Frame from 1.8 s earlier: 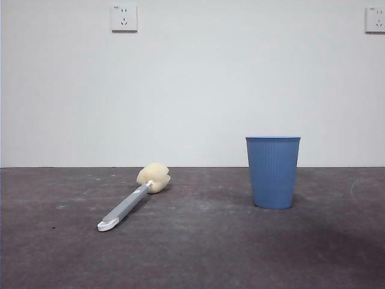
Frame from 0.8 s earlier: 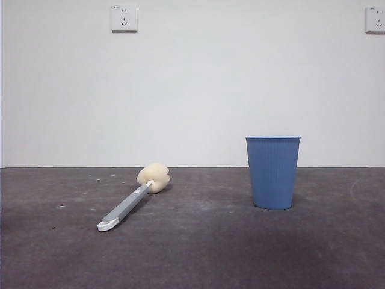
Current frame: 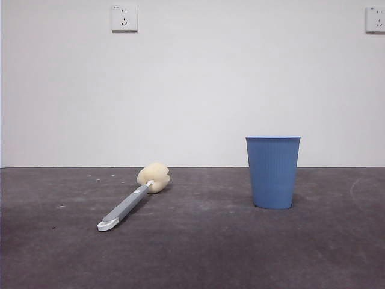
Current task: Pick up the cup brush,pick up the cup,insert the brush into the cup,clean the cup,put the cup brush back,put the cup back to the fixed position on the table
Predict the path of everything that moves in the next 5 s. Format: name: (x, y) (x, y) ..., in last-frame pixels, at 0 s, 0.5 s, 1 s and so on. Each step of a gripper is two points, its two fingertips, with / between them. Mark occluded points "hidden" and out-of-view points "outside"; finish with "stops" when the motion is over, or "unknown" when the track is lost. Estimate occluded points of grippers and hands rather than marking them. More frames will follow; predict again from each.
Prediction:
sponge cup brush with gray handle: (136, 196) (136, 196) (136, 196) (136, 196) (138, 197) (143, 165) (115, 61) (88, 31) (88, 34) (88, 34) (91, 50)
blue ribbed plastic cup: (273, 172) (273, 172) (273, 172) (273, 172) (273, 172) (273, 172) (273, 172) (273, 172) (273, 172) (272, 171) (279, 145)
left gripper: outside outside outside (97, 188)/(150, 189) (103, 212)/(138, 217) (114, 178)/(128, 186) (77, 75)/(90, 76) (43, 45)/(54, 45) (38, 48)/(50, 47) (38, 48)/(50, 47) (31, 61)/(39, 63)
right gripper: outside outside outside outside outside outside (320, 68)/(376, 110) (267, 151)/(326, 163) (252, 167)/(304, 175) (248, 168)/(289, 175) (253, 148)/(293, 148)

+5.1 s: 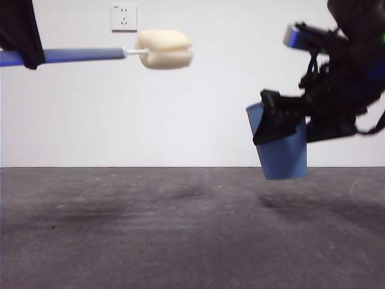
sponge cup brush with gray handle: (92, 55) (110, 92) (130, 108) (166, 130) (162, 136) (154, 121) (194, 132) (103, 91) (83, 79) (119, 160) (127, 197)
blue ribbed plastic cup: (280, 138) (301, 134) (290, 130) (278, 129) (275, 129) (276, 129) (275, 128) (284, 130) (300, 71) (301, 23) (297, 38)
left gripper: (29, 65)/(36, 67) (19, 102)/(23, 103) (50, 120)/(54, 121) (100, 143)/(103, 145) (85, 146)/(89, 148) (71, 127)/(76, 129) (131, 141)/(135, 143) (3, 80)/(6, 81) (29, 90)/(36, 91) (92, 177)/(105, 182) (98, 210)/(118, 212)
right gripper: (254, 143)/(295, 141) (293, 163)/(316, 151) (290, 163)/(310, 151) (284, 166)/(301, 153) (283, 168)/(299, 154) (284, 168)/(300, 154) (283, 167)/(300, 153) (283, 167)/(303, 154) (277, 88)/(315, 71) (266, 10)/(316, 20) (263, 29)/(313, 37)

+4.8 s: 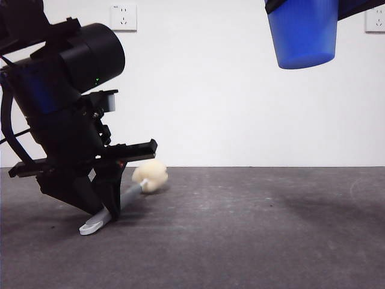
blue ribbed plastic cup: (302, 25) (288, 59) (276, 102) (270, 162) (268, 172) stops
left gripper: (102, 215)/(116, 219) (92, 200)/(122, 199) (76, 171)/(119, 164) (49, 103)/(88, 92) (46, 102)/(86, 92) (44, 104)/(84, 93) (40, 111)/(77, 101) (53, 111)/(72, 106) (65, 107)/(71, 106) outside outside
right gripper: (267, 13)/(318, 23) (255, 56)/(305, 62) (246, 104)/(293, 108) (244, 161)/(284, 165) (240, 173)/(284, 176) (242, 176)/(295, 178) (269, 140)/(328, 154) (327, 60)/(373, 92) (367, 47)/(384, 81) (374, 54)/(384, 87) (374, 54)/(384, 87)

